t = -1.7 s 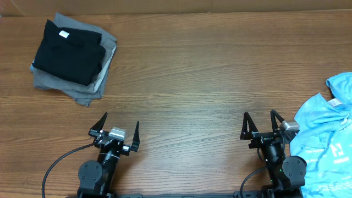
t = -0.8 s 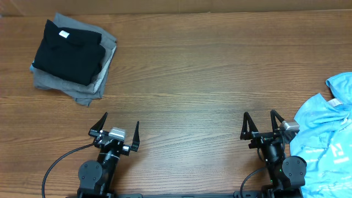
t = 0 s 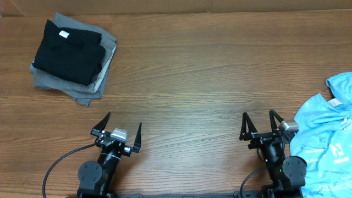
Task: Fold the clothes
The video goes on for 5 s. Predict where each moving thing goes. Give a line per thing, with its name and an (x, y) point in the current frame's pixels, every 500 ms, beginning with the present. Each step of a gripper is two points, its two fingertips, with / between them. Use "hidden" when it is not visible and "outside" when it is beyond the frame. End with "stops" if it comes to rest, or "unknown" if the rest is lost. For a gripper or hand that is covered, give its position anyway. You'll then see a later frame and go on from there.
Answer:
light blue t-shirt: (328, 143) (328, 143) (328, 143) (328, 143) (328, 143) (328, 143) (328, 139) (322, 129) (262, 117) (222, 111) (275, 104)
robot's left gripper: (111, 113)/(140, 123) (108, 107)/(140, 121) (109, 83)/(141, 92) (116, 79)/(146, 88) (118, 78)/(148, 86) (118, 77)/(148, 86) (118, 76)/(148, 85) (120, 74)/(150, 84) (107, 63)/(142, 80) (100, 70)/(137, 86) (100, 70)/(137, 86)
robot's right gripper: (244, 115)/(269, 112) (244, 117)/(269, 109) (238, 76)/(265, 80) (298, 79)/(317, 98) (331, 103)/(339, 122) (333, 105)/(338, 118) (331, 112)/(332, 112) (343, 57)/(343, 57) (222, 66)/(223, 66) (202, 76)/(202, 76) outside

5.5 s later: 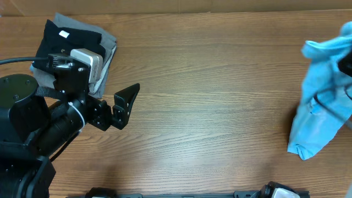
light blue t-shirt: (327, 96) (291, 107) (291, 107) (291, 107) (294, 108) (299, 110) (305, 113) (305, 113) (313, 98) (323, 79) (265, 87)
dark navy garment: hidden (338, 124) (338, 124) (338, 124) (334, 121) (324, 116) (313, 110) (313, 110) (310, 91) (307, 67) (303, 56)
robot's left gripper: (100, 70)/(137, 87) (100, 71)/(137, 88) (102, 73)/(138, 89) (109, 69)/(143, 82) (110, 69)/(143, 82) (110, 69)/(143, 82) (110, 71)/(143, 84) (110, 70)/(143, 83) (110, 70)/(143, 82) (110, 71)/(143, 83) (101, 64)/(138, 77)
robot's right gripper: (347, 44)/(349, 45) (284, 48)/(297, 53) (290, 72)/(302, 82) (268, 92)/(278, 99) (282, 90)/(282, 90) outside (290, 6)/(297, 8) (308, 62)/(324, 76) (300, 100)/(302, 103) outside outside

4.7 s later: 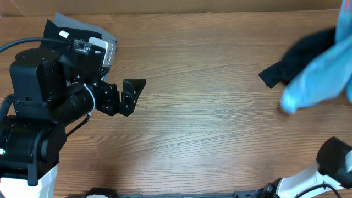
light blue t-shirt: (327, 71) (224, 97) (162, 113) (162, 113) (162, 113) (162, 113) (162, 113) (162, 113) (162, 112) (161, 108) (143, 104)
dark navy garment: (305, 58) (301, 55) (299, 54) (299, 54) (304, 59) (321, 81) (334, 105) stops
robot's left gripper: (110, 71)/(143, 83) (79, 58)/(123, 72) (76, 70)/(120, 82) (89, 58)/(129, 70) (97, 55)/(134, 64) (98, 59)/(135, 68) (99, 68)/(135, 76) (139, 91)/(164, 99) (160, 124)/(183, 133) (138, 137)/(138, 137) (94, 110)/(96, 110)
robot's right gripper: outside (225, 29)/(242, 21) (271, 10)/(302, 20) (286, 41)/(302, 57) (292, 70)/(300, 78) (347, 114)/(347, 114) outside (277, 39)/(289, 48) (283, 44)/(297, 55) (281, 44)/(295, 55) (215, 73)/(227, 75)

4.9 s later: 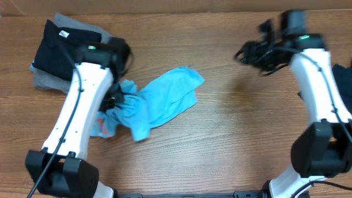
light blue t-shirt: (144, 103) (138, 109) (136, 110) (145, 108) (190, 96) (235, 84) (237, 85) (238, 85) (242, 80) (182, 103) (119, 118)
robot's left gripper: (98, 111)/(99, 111) (94, 110)/(97, 110) (94, 111)/(99, 109) (96, 110)/(101, 109) (112, 102)/(122, 100) (156, 92)/(168, 96) (217, 79)/(233, 93) (226, 94)/(227, 95) (181, 63)/(181, 63) (96, 61)/(96, 61) (99, 49)/(99, 49)
robot's right gripper: (230, 63)/(242, 66) (192, 92)/(203, 91) (186, 89)/(196, 90) (191, 92)/(191, 92) (278, 28)/(278, 28) (288, 26)/(288, 26) (298, 31)/(298, 31) (296, 38)/(296, 38) (327, 44)/(327, 44) (343, 59)/(345, 61) (269, 69)/(278, 76)

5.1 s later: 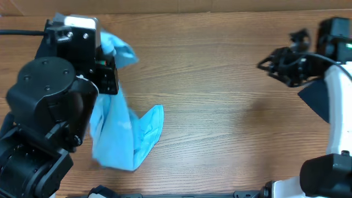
light blue t-shirt: (119, 113) (139, 74) (126, 80) (115, 129) (119, 140) (120, 144) (119, 144) (119, 144) (126, 136) (143, 115) (161, 94)
robot's left gripper: (99, 42)/(99, 42) outside outside outside (95, 36)/(126, 43) (127, 69)/(154, 82) (126, 96)/(147, 106) (129, 109)/(140, 114) (161, 74)/(161, 74) outside outside
robot's right gripper: (257, 68)/(266, 74) (192, 85)/(202, 82) (165, 112)/(172, 103) (144, 133)/(150, 118) (174, 101)/(194, 97) (212, 79)/(229, 86) (213, 79)/(230, 86) (213, 80)/(230, 86) (228, 74)/(245, 82) (229, 71)/(243, 76) (211, 60)/(221, 60)

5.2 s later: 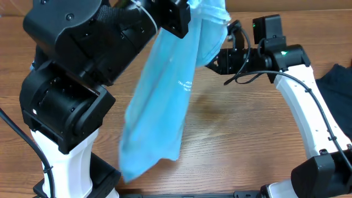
light blue t-shirt: (168, 85) (193, 60) (184, 61) (168, 69) (146, 69) (143, 70) (146, 71) (146, 71) (146, 71) (160, 79) (179, 88)
robot's right gripper: (205, 65)/(210, 65) (221, 71)/(231, 73) (193, 85)/(206, 80) (182, 95)/(193, 87) (163, 109)/(173, 97) (148, 82)/(159, 73) (154, 93)/(167, 80) (143, 98)/(155, 86) (143, 76)/(159, 70) (183, 76)/(183, 76) (259, 53)/(259, 53)

